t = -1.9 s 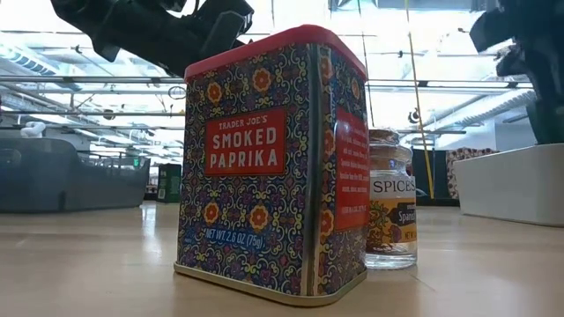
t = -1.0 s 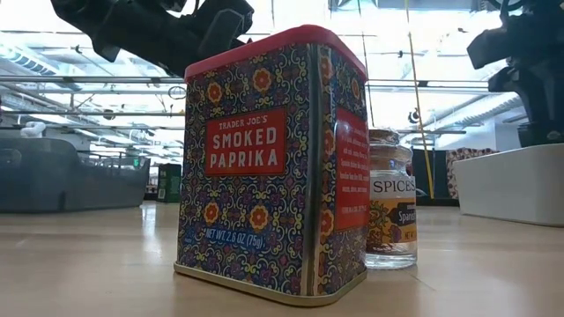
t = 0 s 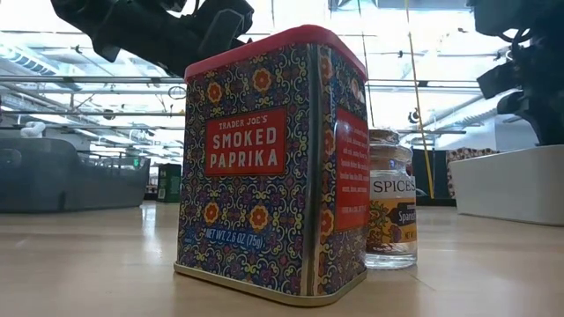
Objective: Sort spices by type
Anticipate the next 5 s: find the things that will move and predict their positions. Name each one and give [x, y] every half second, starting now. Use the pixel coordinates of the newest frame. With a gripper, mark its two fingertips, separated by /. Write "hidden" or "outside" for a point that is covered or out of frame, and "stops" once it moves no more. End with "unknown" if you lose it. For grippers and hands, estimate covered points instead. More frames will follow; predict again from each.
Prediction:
robot's left gripper: [287, 105]/[293, 99] [287, 105]/[293, 99] [289, 105]/[293, 97] [258, 118]/[262, 117] [228, 160]/[234, 164] [239, 174]/[247, 180] [242, 172]/[250, 177] [240, 167]/[247, 173] [223, 112]/[226, 111] [217, 88]/[221, 87] [216, 86]/[218, 88]
robot's right gripper: outside/[558, 163] outside/[550, 145] [451, 71]/[442, 83] [399, 153]/[398, 152] [387, 167]/[387, 167] [378, 175]/[378, 175] [370, 168]/[370, 168] [391, 151]/[391, 151] [363, 93]/[363, 93] [377, 123]/[373, 120] [400, 154]/[392, 152]

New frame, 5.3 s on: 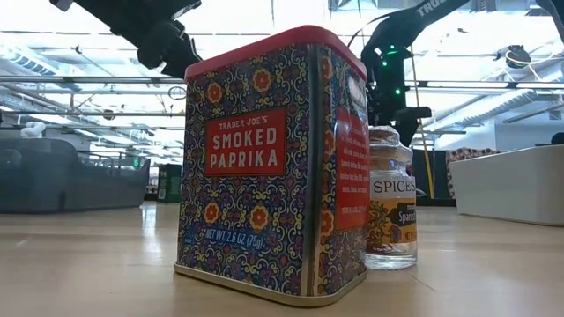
grey-green spice tin: hidden hidden hidden hidden hidden [389, 145] [415, 110] [487, 92] [548, 95] [560, 100] [562, 111]
robot's left gripper: [221, 81]/[220, 85] [219, 85]/[218, 87] [219, 85]/[219, 86] [219, 85]/[219, 86] [219, 85]/[219, 86] [219, 85]/[219, 86] [221, 83]/[220, 83] [225, 77]/[225, 74] [229, 86]/[229, 83] [234, 85]/[234, 83] [235, 84]/[235, 82]
robot's right gripper: [401, 158]/[391, 157] [397, 160]/[388, 159] [396, 170]/[387, 170] [399, 178]/[390, 177] [402, 178]/[398, 177] [396, 154]/[392, 154] [405, 94]/[403, 98] [512, 63]/[504, 71] outside outside outside

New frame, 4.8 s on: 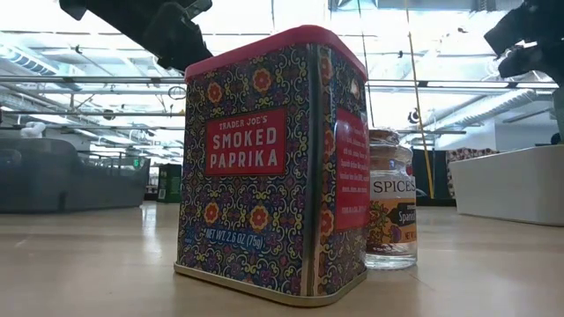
robot's left gripper: [235, 84]/[234, 82] [235, 84]/[235, 82] [235, 84]/[235, 82] [235, 84]/[235, 82] [235, 84]/[235, 82] [234, 85]/[234, 83] [205, 98]/[206, 99] [193, 84]/[192, 87] [177, 141]/[167, 144] [168, 155]/[155, 156] [174, 155]/[153, 156]
robot's right gripper: outside outside outside outside outside outside [387, 54]/[382, 61] [366, 56]/[361, 60] [380, 77]/[372, 78] [373, 87]/[366, 85] [368, 95]/[363, 92]

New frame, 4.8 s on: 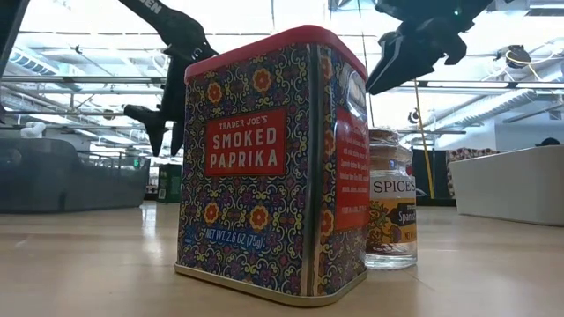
dark green spice tin with barcode: [171, 183] [171, 183] [171, 183] [171, 183] [171, 183] [170, 183] hidden hidden [399, 122] [407, 142] [405, 167]
robot's left gripper: [172, 155]/[154, 156] [183, 158]/[160, 160] [184, 166]/[160, 168] [181, 167]/[160, 168] [178, 177]/[158, 178] [175, 175]/[158, 176] [180, 161]/[170, 161] [278, 106]/[272, 109] [358, 101]/[352, 105] [393, 137]/[386, 142] [377, 148]/[364, 156]
robot's right gripper: [368, 93]/[364, 91] [368, 95]/[363, 92] [368, 95]/[363, 92] [368, 95]/[363, 92] [368, 95]/[363, 92] [366, 93]/[362, 90] [367, 93]/[362, 90] [391, 96]/[385, 92] [411, 71]/[408, 72] [422, 80]/[419, 81] [419, 77]/[416, 78]

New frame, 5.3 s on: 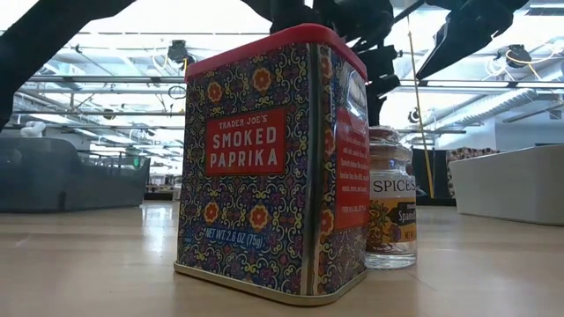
dark green spice tin with barcode: [399, 179] [399, 180] [399, 180] hidden hidden hidden hidden hidden hidden hidden [409, 132]
robot's left gripper: [379, 152]/[363, 162] [385, 148]/[368, 159] [390, 144]/[366, 160] [368, 95]/[353, 111] [270, 72]/[260, 57] [238, 30]/[229, 15] [230, 33]/[224, 19] [232, 24]/[226, 13] stops
robot's right gripper: [419, 77]/[416, 78] [419, 77]/[416, 78] [418, 76]/[416, 78] [418, 76]/[415, 77] [398, 75]/[398, 79] [369, 93]/[370, 101] [378, 137]/[386, 146] [383, 162]/[391, 167] [380, 163]/[385, 167] [387, 163]/[390, 165] [400, 103]/[403, 108]

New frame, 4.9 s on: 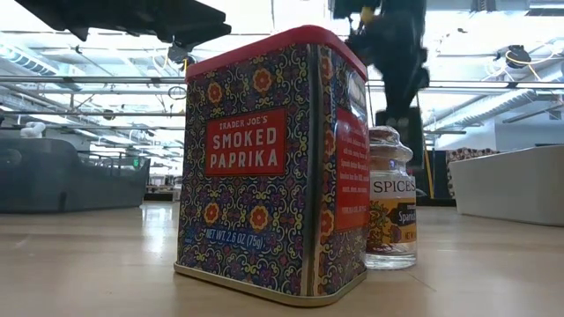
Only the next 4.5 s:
dark green spice tin with barcode: [399, 138] [447, 109] [479, 104] [476, 125] [479, 133] [479, 135] [473, 132] [490, 158] hidden hidden
robot's right gripper: [392, 118]/[395, 123] [447, 67]/[456, 71] [466, 87]/[476, 89] [459, 105]/[470, 108] [466, 115]/[477, 117] [466, 115]/[479, 117] [460, 114]/[473, 116] [476, 137]/[489, 138] [478, 157]/[491, 158] [470, 157]/[488, 159]

